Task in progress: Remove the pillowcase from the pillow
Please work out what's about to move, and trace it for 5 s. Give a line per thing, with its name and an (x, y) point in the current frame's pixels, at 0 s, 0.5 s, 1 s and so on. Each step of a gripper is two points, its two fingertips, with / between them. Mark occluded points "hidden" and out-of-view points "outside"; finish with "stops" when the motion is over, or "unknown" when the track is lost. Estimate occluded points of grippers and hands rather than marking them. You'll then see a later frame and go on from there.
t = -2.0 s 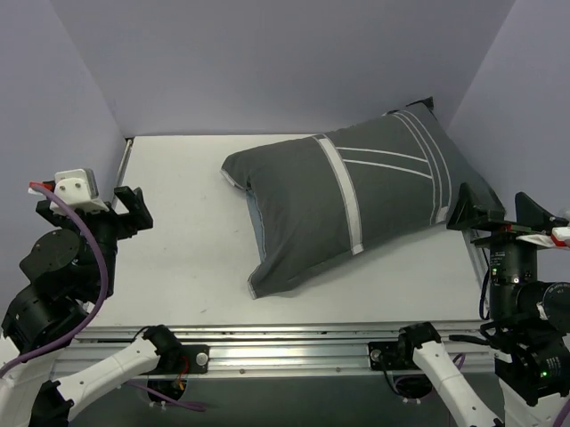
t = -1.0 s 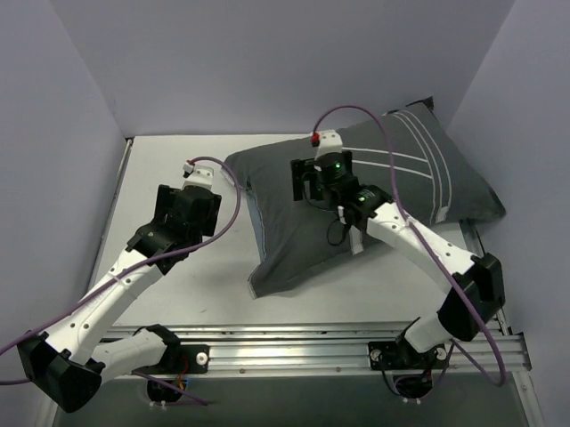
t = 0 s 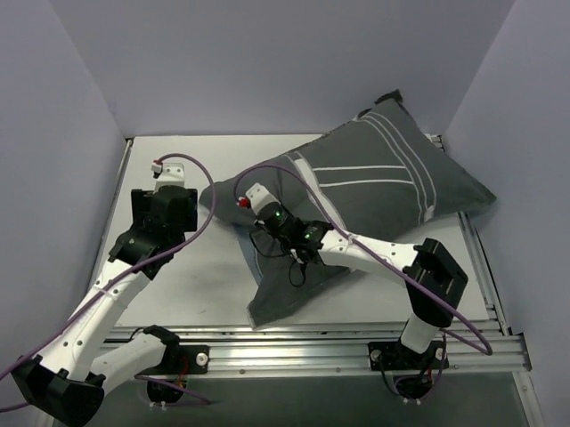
grey and blue pillowcase: (343, 203) (283, 228) (276, 233) (276, 233) (276, 233) (277, 233) (328, 230) (338, 223) (297, 252) (268, 267) (271, 266)
robot's left gripper: (146, 213)/(181, 212) (155, 209)/(190, 209) (175, 212)/(208, 214) (192, 218)/(222, 221) (196, 219)/(226, 222) (202, 223)/(231, 226) (235, 233)/(263, 240) (245, 224)/(274, 225) (185, 235)/(214, 230) (176, 231)/(208, 227) (216, 243)/(243, 241)
robot's right gripper: (276, 222)/(279, 219) (252, 274)/(255, 269) (288, 219)/(319, 205) (356, 219)/(378, 234) (340, 219)/(354, 232) (323, 218)/(330, 222) (338, 172)/(340, 172) (305, 177)/(307, 177) (226, 234)/(240, 223) (223, 214)/(248, 198) (299, 211)/(329, 205)

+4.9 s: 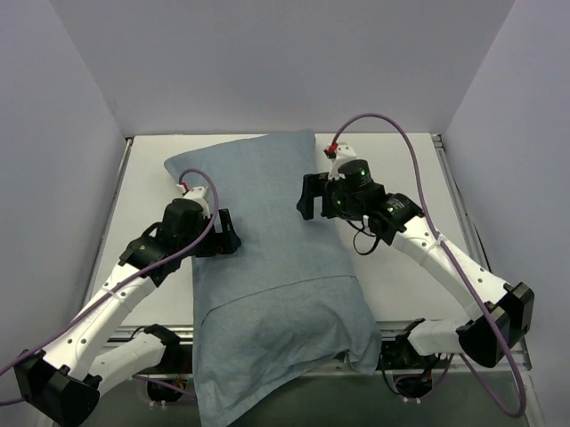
grey and blue pillowcase: (271, 267) (269, 263) (255, 234) (247, 219) (246, 216) (246, 216) (246, 216) (245, 216) (239, 217) stops
robot's left gripper: (211, 244)/(239, 241) (220, 251)/(245, 246) (219, 240)/(245, 234) (208, 209)/(235, 202) (247, 197)/(275, 216) (270, 200)/(294, 223) (271, 197)/(295, 218) (241, 182)/(269, 196) (224, 190)/(255, 199) (224, 210)/(255, 212) (225, 215)/(255, 215)
robot's right gripper: (297, 207)/(327, 201) (283, 210)/(294, 207) (254, 173)/(262, 170) (282, 162)/(306, 155) (320, 198)/(351, 196) (325, 219)/(354, 223) (334, 221)/(361, 227) (338, 224)/(365, 231) (341, 230)/(368, 235) (292, 195)/(324, 196) (273, 205)/(300, 206)

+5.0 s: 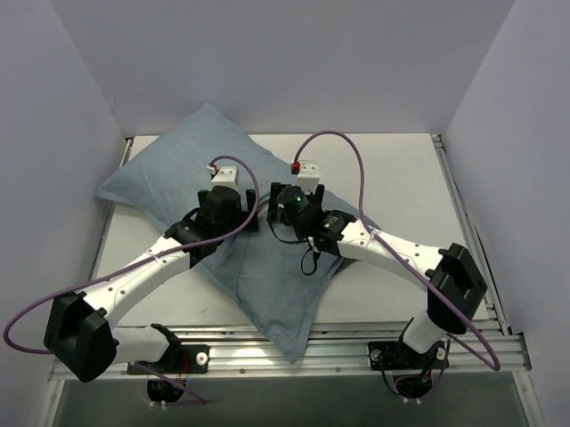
white pillow: hidden (240, 207) (241, 206) (243, 206) (243, 206) (243, 206) (243, 206) (243, 206) (243, 206) (235, 198) (234, 197)
robot's left gripper: (225, 215)/(255, 215) (226, 218)/(255, 215) (223, 217)/(251, 211) (272, 213)/(298, 228) (307, 203)/(331, 220) (314, 211)/(319, 214) (314, 213)/(314, 213) (313, 213)/(313, 213) (305, 209)/(305, 209) (261, 201)/(261, 201) (278, 188)/(278, 188)
robot's right gripper: (273, 205)/(300, 206) (327, 230)/(329, 230) (353, 240)/(355, 241) (347, 234)/(349, 235) (346, 234)/(348, 234) (346, 234)/(348, 235) (343, 218)/(352, 222) (328, 206)/(349, 213) (357, 230)/(359, 231) (355, 222)/(356, 223) (353, 216)/(365, 220)

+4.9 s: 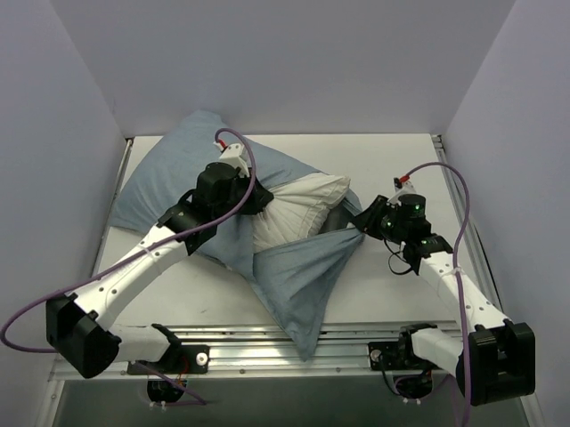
grey and blue pillowcase: (232, 213) (229, 213) (227, 213) (226, 212) (225, 210) (223, 203) (222, 201) (218, 199) (214, 196) stops
white pillow: (234, 197) (231, 196) (229, 196) (227, 195) (225, 191) (223, 186) (222, 185) (222, 189) stops
robot's left gripper: (270, 194)/(270, 194) (291, 187)/(291, 187) (289, 190)/(289, 190) (287, 189)/(287, 189) (279, 180)/(279, 180) (276, 146)/(276, 146) (276, 133)/(276, 133) (281, 148)/(281, 148) (249, 122)/(273, 117) (251, 213)/(276, 215) (266, 248)/(288, 252)
robot's right gripper: (354, 220)/(358, 221) (314, 220)/(337, 215) (276, 237)/(295, 220) (272, 273)/(279, 263) (275, 266)/(277, 264) (287, 274)/(288, 272) (284, 283)/(285, 281) (282, 292)/(291, 283) (294, 256)/(322, 244) (299, 241)/(324, 238) (296, 244)/(301, 243)

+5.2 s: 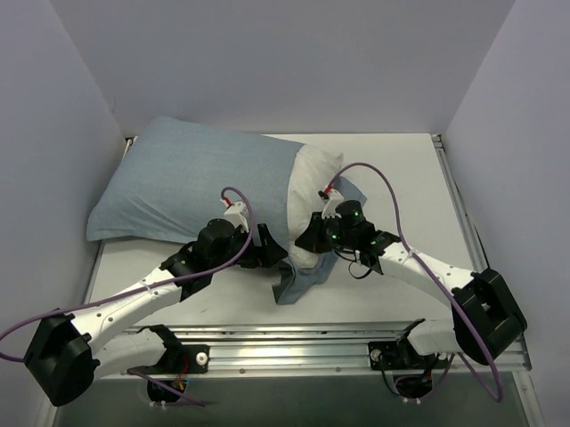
grey and blue pillowcase: (212, 196) (211, 197) (210, 197) (218, 199) (223, 200) (215, 200) (213, 204) (240, 194) (240, 184) stops
white pillow: (223, 193) (221, 193) (221, 193) (240, 189) (248, 191) (243, 192) (256, 205) (269, 208) (268, 202) stops
robot's left gripper: (265, 252)/(287, 253) (264, 258)/(283, 254) (270, 254)/(270, 254) (240, 230)/(240, 230) (232, 227)/(232, 227) (197, 181)/(197, 181) (259, 133)/(260, 133) (259, 156)/(288, 161) (260, 214)/(288, 224) (276, 218)/(304, 231) (286, 221)/(313, 234)
robot's right gripper: (296, 243)/(298, 243) (290, 242)/(292, 242) (289, 240)/(291, 239) (308, 207)/(310, 207) (317, 211)/(319, 210) (301, 186)/(303, 185) (340, 184)/(343, 185) (364, 203)/(369, 206) (366, 191)/(393, 206) (366, 193)/(394, 206) (333, 239)/(355, 247)

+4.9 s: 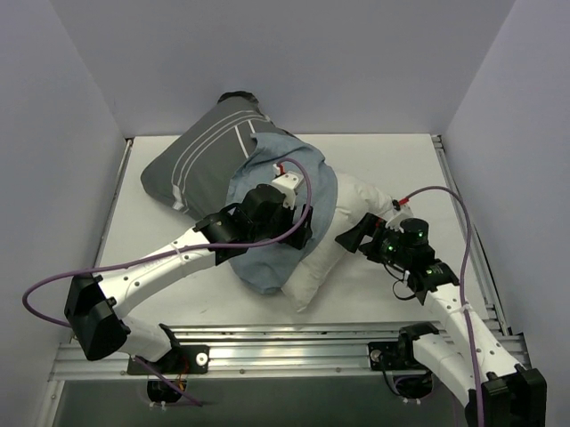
grey and blue pillowcase: (241, 182) (241, 182) (240, 181) (228, 175) (220, 171) (223, 176) (223, 176) (223, 172) (223, 172) (219, 177) (206, 194)
white pillow: (271, 202) (271, 202) (270, 202) (262, 201) (256, 201) (256, 201) (256, 200) (255, 191) (255, 190) (271, 193) (274, 205)
robot's left gripper: (285, 221)/(312, 233) (294, 223)/(314, 232) (298, 223)/(298, 223) (242, 196)/(242, 196) (235, 200)/(244, 201) (206, 218)/(238, 217) (208, 260)/(236, 257) (219, 269)/(245, 266) (245, 261)/(263, 258) (230, 230)/(230, 230) (206, 220)/(206, 220)
robot's right gripper: (336, 238)/(359, 246) (321, 239)/(341, 244) (328, 240)/(330, 241) (357, 199)/(358, 199) (312, 232)/(325, 229) (262, 279)/(294, 261) (244, 291)/(277, 272) (283, 265)/(285, 264) (283, 262)/(287, 261) (316, 237)/(320, 237) (343, 224)/(347, 223)

